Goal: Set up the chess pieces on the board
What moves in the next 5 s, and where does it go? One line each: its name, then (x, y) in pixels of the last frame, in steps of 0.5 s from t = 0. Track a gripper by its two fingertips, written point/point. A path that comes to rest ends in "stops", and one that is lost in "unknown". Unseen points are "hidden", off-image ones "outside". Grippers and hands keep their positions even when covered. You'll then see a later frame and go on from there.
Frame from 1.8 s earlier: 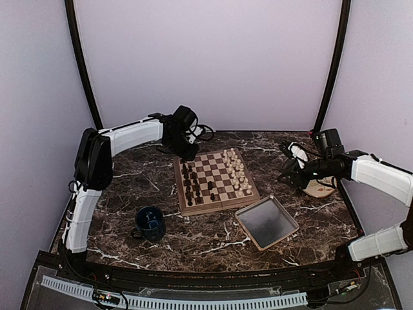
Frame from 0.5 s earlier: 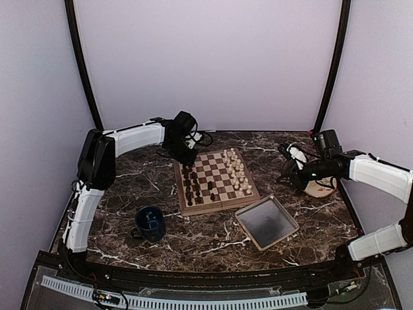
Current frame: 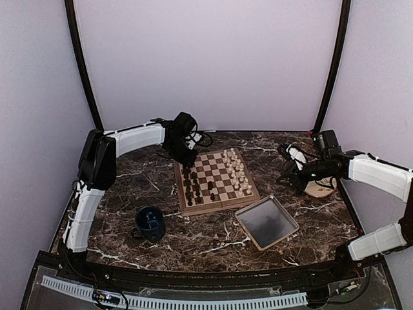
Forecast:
black chess rook: (210, 185) (210, 185) (210, 185) (210, 185) (202, 177) (192, 166) (182, 155) (182, 157) stops
robot's left gripper: (190, 163)/(192, 165) (189, 163)/(194, 166) (190, 158)/(197, 161) (212, 172)/(217, 178) (208, 181)/(212, 187) (211, 177)/(214, 179) (181, 152)/(184, 154) (180, 155)/(183, 156) (181, 162)/(184, 163) stops

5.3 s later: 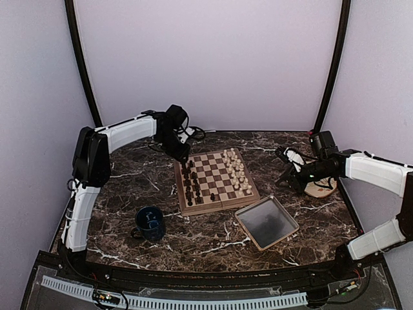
black chess pawn: (212, 196) (212, 196) (212, 196) (212, 196) (212, 196) (203, 180) (203, 169) stops
robot's left gripper: (182, 158)/(187, 161) (189, 151)/(194, 155) (168, 139)/(176, 144) (142, 140)/(150, 140) (144, 140)/(151, 139) (145, 140)/(152, 139) (147, 140)/(154, 140) (165, 146)/(171, 147) (194, 153)/(201, 157) (204, 162)/(209, 166) (202, 166)/(205, 169)
robot's right gripper: (277, 184)/(281, 178) (274, 183)/(277, 176) (232, 180)/(235, 173) (216, 197)/(218, 189) (211, 195)/(212, 192) (204, 180)/(204, 178) (203, 169)/(204, 166) (209, 166)/(212, 160) (255, 172)/(259, 165) (267, 184)/(271, 176) (266, 184)/(270, 176)

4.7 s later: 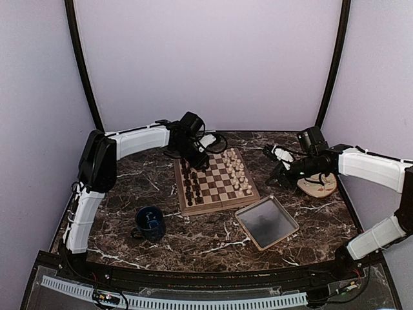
black chess pawn: (204, 169) (204, 169) (202, 164) (200, 157) (189, 154) (189, 157) stops
robot's left gripper: (204, 164)/(208, 168) (202, 166)/(205, 170) (204, 166)/(206, 168) (199, 153)/(201, 155) (187, 151)/(189, 152) (190, 158)/(191, 159) (190, 155)/(193, 157) (192, 153)/(195, 155) (191, 157)/(193, 160) (190, 161)/(192, 164) (186, 151)/(191, 155)

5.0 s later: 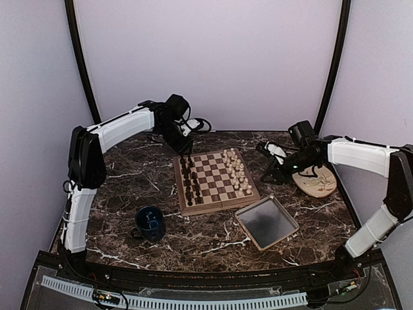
square metal tray: (267, 222) (267, 222) (272, 220) (278, 217) (279, 217) (279, 217) (282, 217) (289, 215) (294, 214) stops
robot's left gripper: (183, 149)/(189, 153) (146, 145)/(154, 146) (146, 153)/(153, 152) (149, 158)/(156, 157) (153, 169)/(159, 168) (153, 168)/(158, 167) (153, 169)/(158, 168) (153, 169)/(158, 168) (157, 170)/(162, 169) (169, 177)/(170, 177) (172, 182)/(173, 182)
robot's right gripper: (262, 180)/(265, 174) (264, 196)/(266, 191) (280, 211)/(281, 210) (292, 204)/(293, 202) (268, 181)/(270, 180) (255, 211)/(256, 207) (256, 218)/(257, 215) (269, 216)/(271, 213) (262, 185)/(264, 181) (256, 182)/(259, 180) (251, 191)/(254, 189)

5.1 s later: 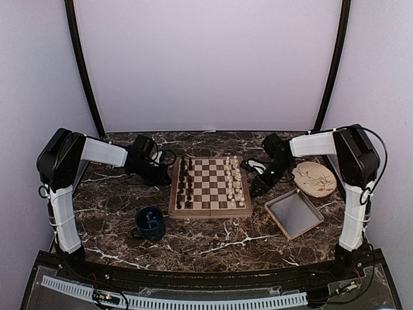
wooden chessboard: (210, 187) (211, 197) (213, 205) stops
black chess rook: (183, 160) (185, 167) (186, 173) stops
black chess pawn: (190, 160) (192, 169) (194, 175) stops
black chess pawn: (190, 166) (192, 175) (194, 181) stops
black chess pawn: (186, 172) (187, 181) (188, 188) stops
robot's left gripper: (172, 183)/(172, 183) (171, 193)/(171, 193) (172, 197)/(173, 197) (163, 152)/(168, 151) (149, 151)/(153, 150) (150, 145)/(154, 143) stops
robot's right gripper: (250, 196)/(253, 194) (252, 210)/(254, 208) (256, 204)/(259, 201) (241, 156)/(245, 151) (201, 181)/(203, 174) (193, 185)/(195, 179) (190, 190)/(192, 184) (190, 189)/(191, 186) (193, 191)/(194, 189) (192, 191)/(193, 186) (189, 187)/(191, 182)

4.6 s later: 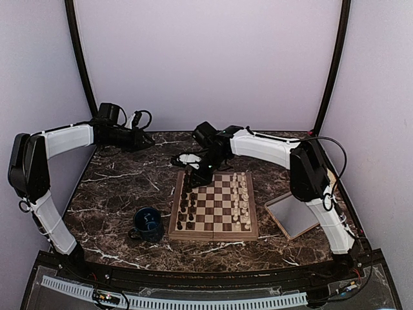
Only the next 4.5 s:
robot's left gripper: (150, 146)/(154, 143) (150, 146)/(155, 143) (151, 146)/(155, 144) (151, 146)/(155, 144) (151, 146)/(155, 144) (151, 146)/(155, 144) (149, 146)/(154, 145) (125, 128)/(144, 129) (113, 130)/(135, 134) (108, 130)/(130, 135)
robot's right gripper: (190, 188)/(192, 183) (189, 188)/(191, 182) (189, 188)/(190, 185) (191, 188)/(192, 185) (193, 188)/(194, 186) (194, 189)/(196, 184) (213, 156)/(217, 148) (289, 126)/(307, 118) (297, 136)/(318, 131) (301, 137)/(323, 134)

